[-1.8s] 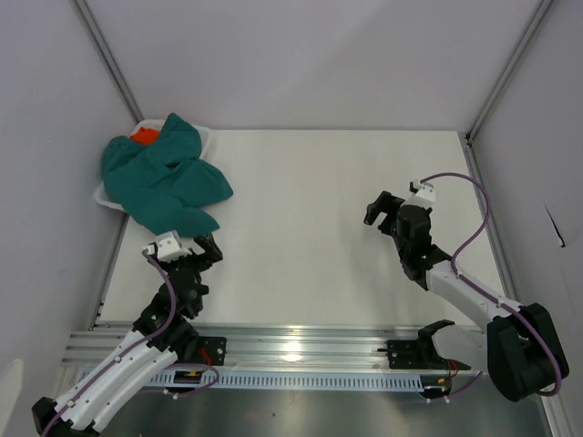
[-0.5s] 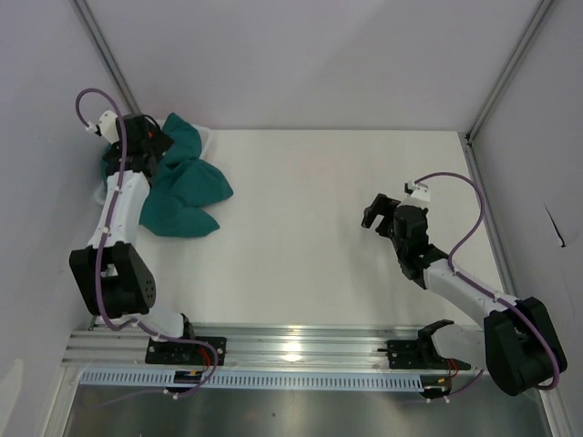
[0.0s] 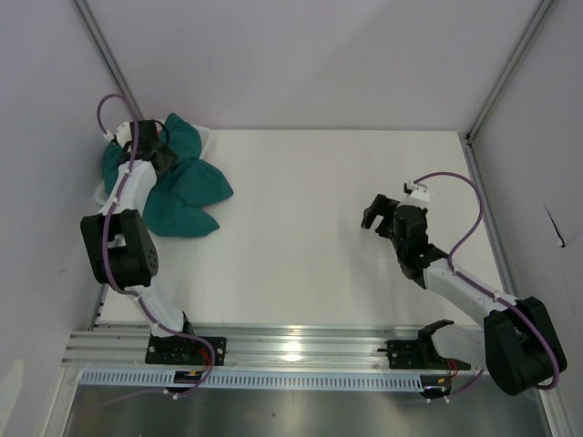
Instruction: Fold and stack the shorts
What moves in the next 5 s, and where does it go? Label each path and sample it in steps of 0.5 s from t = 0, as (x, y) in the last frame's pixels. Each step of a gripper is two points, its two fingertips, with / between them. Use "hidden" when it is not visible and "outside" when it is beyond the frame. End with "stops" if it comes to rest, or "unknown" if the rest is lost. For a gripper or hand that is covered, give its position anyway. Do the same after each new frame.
teal green shorts: (165, 179) (165, 179) (282, 200) (353, 254) (368, 289) (361, 294) (356, 298) (356, 298) (337, 272) (307, 236) (295, 233)
robot's left gripper: (155, 176)/(168, 162) (166, 155)/(166, 155) (262, 129)/(262, 129) (274, 133)/(274, 133) (273, 195)/(291, 193) (282, 223)/(300, 226) (297, 237)/(314, 241) (317, 219)/(336, 220) (335, 235)/(335, 235) (304, 177)/(304, 177) (299, 181)/(299, 181)
robot's right gripper: (366, 210)/(394, 218) (366, 209)/(394, 217) (369, 210)/(397, 218) (384, 209)/(412, 222) (381, 212)/(408, 224) (346, 220)/(358, 223) (338, 208)/(339, 208) (366, 208)/(374, 210) (371, 213)/(382, 216) (342, 225)/(362, 224) (308, 242)/(325, 232)

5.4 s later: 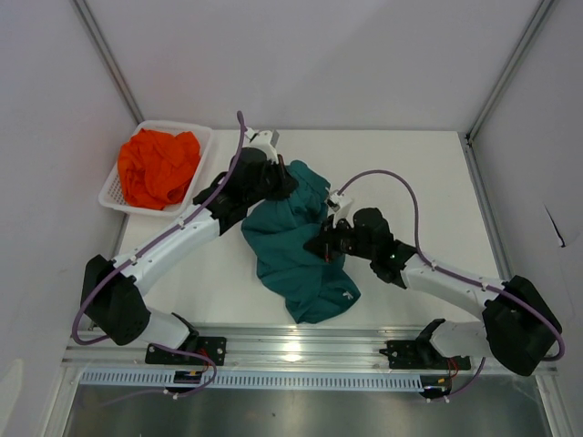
teal green shorts: (299, 245) (276, 223) (269, 229) (269, 234) (270, 237) (270, 240) (271, 245) (272, 250) (272, 251) (272, 251) (272, 236)
robot's left gripper: (296, 182)/(296, 182) (252, 149)/(252, 149) (248, 148)/(248, 148) (245, 152)/(245, 152) (245, 152)/(245, 152) (242, 154)/(242, 154) (227, 163)/(251, 152) (241, 164)/(263, 154) (247, 171)/(268, 162) (252, 175)/(268, 168) (260, 173)/(262, 171)
robot's right gripper: (304, 246)/(304, 246) (293, 306)/(294, 302) (301, 307)/(316, 284) (308, 289)/(326, 280) (312, 286)/(326, 280) (310, 298)/(310, 298) (304, 335)/(304, 335) stops

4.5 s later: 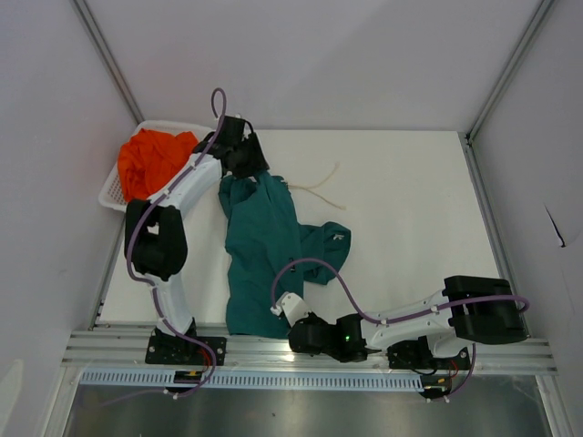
teal green shorts: (272, 251) (272, 234) (272, 217) (270, 200) (253, 181) (251, 184) (259, 200) (263, 180) (277, 171) (252, 228) (279, 235)
robot's left gripper: (253, 174)/(268, 168) (261, 172)/(261, 172) (253, 150)/(253, 150) (208, 107)/(208, 107) (158, 90)/(158, 90) (130, 91)/(130, 91) (120, 80)/(120, 80) (159, 75)/(159, 75) (87, 105)/(87, 105) (114, 87)/(114, 87) (227, 159)/(227, 159)
robot's right gripper: (301, 334)/(301, 334) (301, 334)/(301, 334) (315, 312)/(315, 312) (342, 232)/(342, 232) (369, 192)/(369, 192) (397, 189)/(397, 189) (437, 146)/(437, 146) (393, 104)/(393, 104) (453, 141)/(453, 141) (425, 119)/(425, 119) (396, 195)/(396, 195)

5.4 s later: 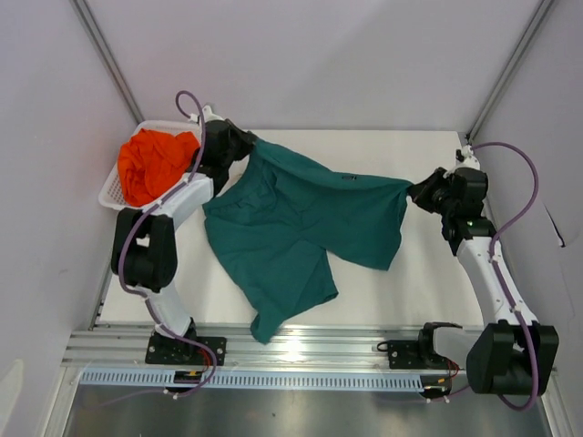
teal green shorts: (294, 221) (302, 210) (305, 205) (305, 205) (305, 205) (306, 205) (309, 207) (314, 212) stops
robot's left gripper: (254, 137)/(254, 137) (264, 118)/(280, 102) (236, 125)/(258, 108) (214, 172)/(238, 156) (217, 186)/(241, 172) (214, 190)/(237, 177) (211, 192)/(234, 178) (217, 188)/(239, 175) (218, 184)/(239, 171) stops
robot's right gripper: (411, 188)/(411, 188) (418, 163)/(435, 179) (404, 160)/(421, 173) (322, 208)/(337, 208) (325, 262)/(341, 261) (323, 273)/(338, 271) (339, 269)/(339, 269) (368, 262)/(368, 262) (348, 258)/(365, 257) (300, 294)/(312, 283) (276, 318)/(287, 302)

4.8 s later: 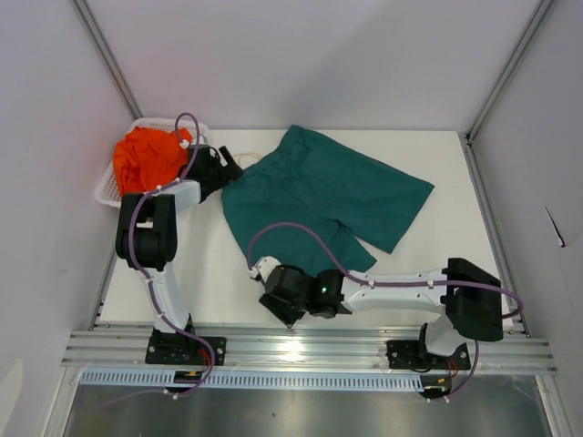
teal green shorts: (316, 214) (319, 212) (322, 211) (326, 210) (327, 210) (327, 213) (324, 213) (323, 217) (325, 218) (326, 220) (322, 230)
robot's left gripper: (220, 183)/(241, 171) (221, 183)/(241, 171) (221, 183)/(240, 171) (221, 201)/(240, 188) (226, 200)/(236, 191) (226, 196)/(226, 196) (208, 192)/(221, 186) (206, 207)/(227, 197) (211, 216)/(226, 205) (219, 211)/(226, 205) (219, 215)/(219, 215)
robot's right gripper: (280, 316)/(291, 300) (284, 315)/(294, 301) (305, 308)/(305, 308) (320, 308)/(320, 308) (319, 308)/(319, 308) (316, 319)/(316, 319) (322, 311)/(322, 311) (332, 293)/(332, 293) (337, 295)/(337, 295) (333, 304)/(333, 304) (314, 336)/(314, 336)

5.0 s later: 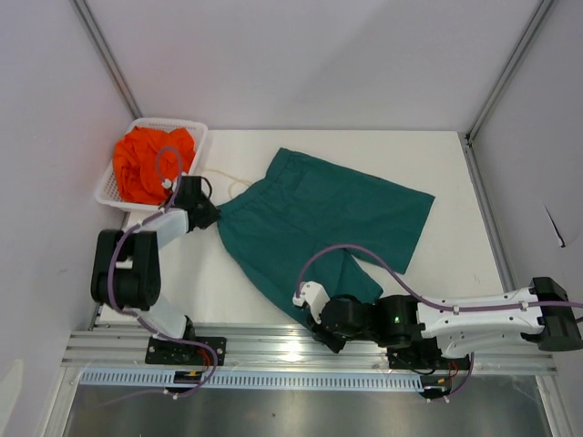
teal green shorts: (322, 230) (309, 224) (300, 216) (293, 207) (291, 213) (288, 218) (285, 221) (284, 215) (281, 205) (277, 197) (274, 192)
robot's left gripper: (217, 216)/(217, 216) (194, 214)/(194, 214) (191, 192)/(191, 192) (192, 172)/(192, 172) (186, 194)/(186, 194) (178, 206)/(178, 206) (176, 209)/(176, 209) (182, 194)/(182, 194) (186, 177)/(186, 177) (189, 170)/(190, 169) (183, 176)/(191, 148)
robot's right gripper: (314, 337)/(314, 337) (319, 328)/(319, 328) (348, 245)/(348, 245) (351, 227)/(351, 227) (336, 256)/(336, 256) (348, 236)/(348, 236) (354, 194)/(354, 194) (353, 174)/(353, 174) (350, 156)/(350, 156) (338, 138)/(339, 138) (348, 139)/(366, 144)

